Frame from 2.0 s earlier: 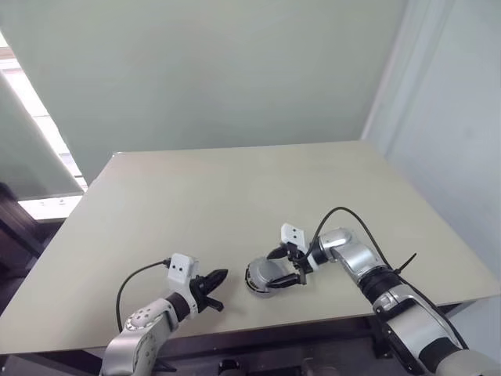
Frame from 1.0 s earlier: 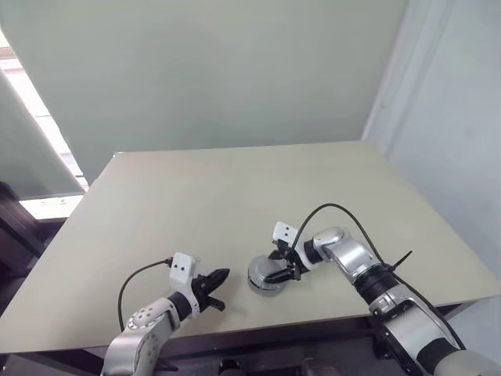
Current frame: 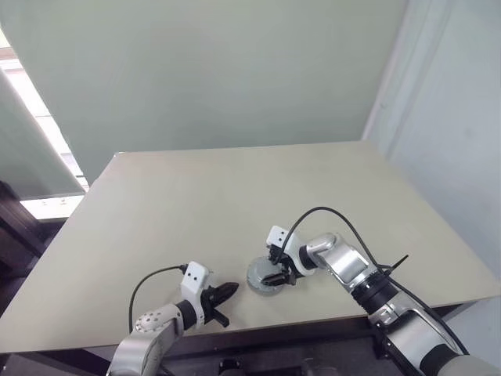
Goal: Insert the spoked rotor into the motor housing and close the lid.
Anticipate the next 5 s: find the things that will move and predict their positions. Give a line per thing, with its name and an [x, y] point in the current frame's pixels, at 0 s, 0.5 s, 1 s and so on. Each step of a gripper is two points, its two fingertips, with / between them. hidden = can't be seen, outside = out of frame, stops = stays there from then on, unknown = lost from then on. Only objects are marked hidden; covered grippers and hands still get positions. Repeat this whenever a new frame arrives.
right gripper: [268, 259]/[261, 282] [267, 259]/[261, 282] [266, 258]/[259, 279] [266, 256]/[257, 275] [267, 257]/[257, 276] [267, 258]/[256, 276] stops

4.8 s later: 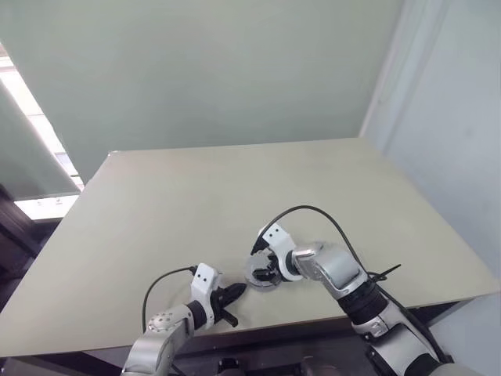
left gripper: [245, 283]/[247, 285] [245, 283]/[247, 285] [244, 283]/[246, 285] [244, 283]/[245, 286] [243, 284]/[245, 286] [243, 284]/[245, 286] [244, 283]/[245, 286] [244, 281]/[246, 284] [247, 275]/[249, 277] [254, 261]/[255, 263] [245, 268]/[247, 270]

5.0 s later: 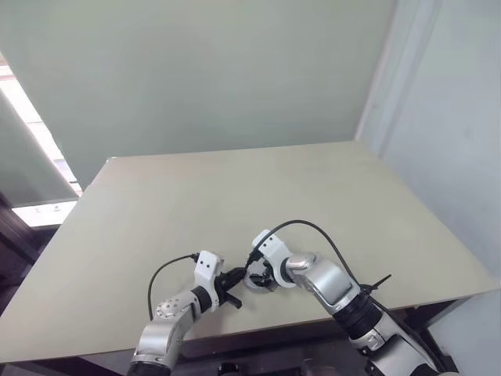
round grey motor lid: [261, 272] [263, 272] [263, 271] [264, 271] [263, 271] [259, 272] [261, 273] [257, 270] [255, 269] [253, 269] [244, 268]
round grey motor housing: [261, 277] [263, 277] [263, 277] [263, 277] [263, 277] [259, 278] [261, 278] [259, 277] [257, 276] [255, 276] [248, 274]
left gripper: [245, 268]/[247, 270] [247, 267]/[248, 269] [248, 266]/[249, 268] [249, 264]/[250, 267] [248, 264]/[250, 266] [245, 265]/[247, 267] [246, 265]/[247, 267] [242, 265]/[244, 268] [239, 265]/[242, 268] [234, 262]/[237, 265] [225, 253]/[224, 260]
right gripper: [261, 259]/[250, 277] [264, 259]/[250, 278] [267, 260]/[253, 272] [276, 262]/[260, 262] [281, 269]/[265, 257] [277, 272]/[261, 259] [278, 273]/[262, 260] [274, 270]/[264, 261] [271, 269]/[265, 262] [270, 270]/[264, 263] [263, 270]/[258, 262]

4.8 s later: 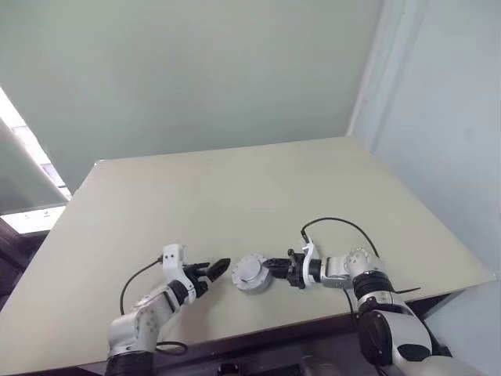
round grey motor lid: [250, 270] [237, 264] [238, 253] [237, 252] [237, 249] [237, 245] [234, 245] [211, 237] [189, 230] [174, 233] [168, 238]
round grey motor housing: [253, 277] [240, 270] [239, 260] [239, 258] [239, 256] [238, 251] [234, 251] [213, 242] [191, 234] [177, 236] [172, 241]
left gripper: [229, 258]/[230, 261] [219, 244]/[215, 260] [215, 249]/[213, 269] [226, 246]/[224, 267] [235, 242]/[233, 264] [233, 240]/[231, 259] [230, 239]/[229, 258] [211, 232]/[211, 250] [191, 225]/[192, 241] [177, 227]/[180, 242] [168, 230]/[172, 244]
right gripper: [268, 271]/[262, 264] [257, 268]/[251, 259] [258, 259]/[252, 249] [257, 257]/[251, 247] [256, 255]/[250, 245] [256, 251]/[249, 239] [256, 252]/[244, 237] [255, 246]/[241, 249] [253, 239]/[238, 262] [255, 239]/[238, 266] [256, 240]/[240, 267]

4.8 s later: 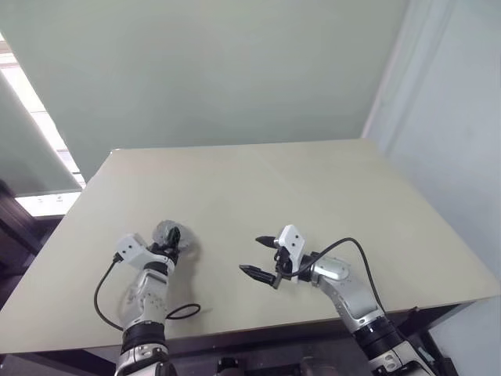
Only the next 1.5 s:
round grey motor lid: [170, 235] [165, 242] stops
round grey motor housing: [174, 238] [168, 245] stops
left gripper: [175, 227]/[179, 243] [156, 234]/[162, 245] [182, 227]/[199, 236] [211, 224]/[237, 231]
right gripper: [255, 239]/[239, 266] [257, 241]/[241, 268] [282, 232]/[265, 253] [312, 228]/[292, 244]

